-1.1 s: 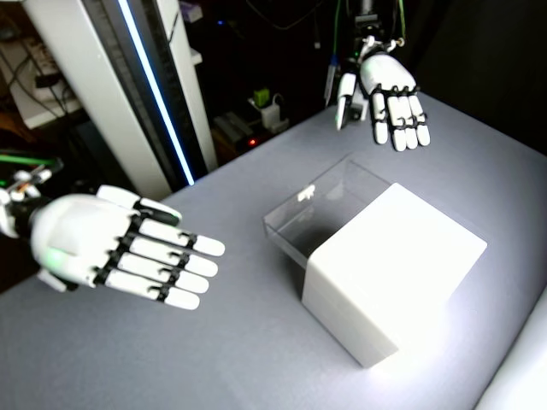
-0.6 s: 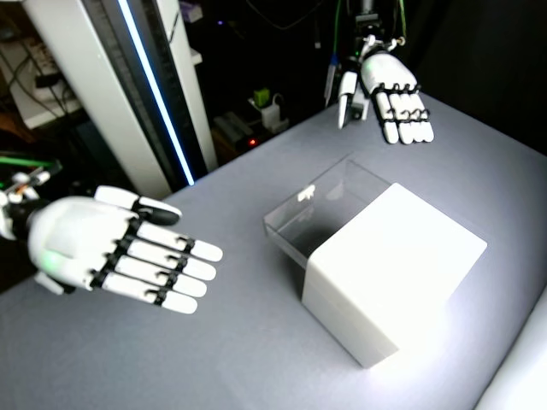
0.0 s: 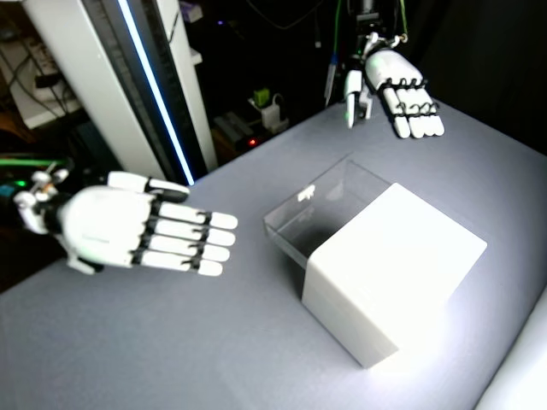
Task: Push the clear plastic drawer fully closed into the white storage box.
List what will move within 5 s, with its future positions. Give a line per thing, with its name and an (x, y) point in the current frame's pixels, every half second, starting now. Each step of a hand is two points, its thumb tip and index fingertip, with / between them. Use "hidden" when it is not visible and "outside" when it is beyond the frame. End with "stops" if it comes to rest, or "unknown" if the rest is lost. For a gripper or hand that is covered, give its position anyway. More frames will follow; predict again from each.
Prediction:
clear plastic drawer: (344, 230) (344, 230) (344, 230) (346, 230) (354, 231) (368, 243) (383, 255) stops
left white robot hand: (187, 191)/(235, 222) (220, 173)/(273, 190) (249, 161)/(303, 170) (258, 157)/(314, 164) (265, 160)/(321, 166) (274, 173)/(332, 182) (284, 186)/(342, 198) (282, 179)/(340, 192) (251, 152)/(309, 161) (203, 172)/(255, 193) (166, 207)/(196, 242)
right white robot hand: (350, 126)/(404, 136) (362, 124)/(416, 127) (369, 123)/(421, 125) (385, 121)/(425, 122) (387, 119)/(426, 120) (386, 119)/(426, 121) (384, 120)/(426, 121) (383, 119)/(426, 121) (382, 119)/(426, 120) (381, 116)/(428, 114) (372, 113)/(426, 108)

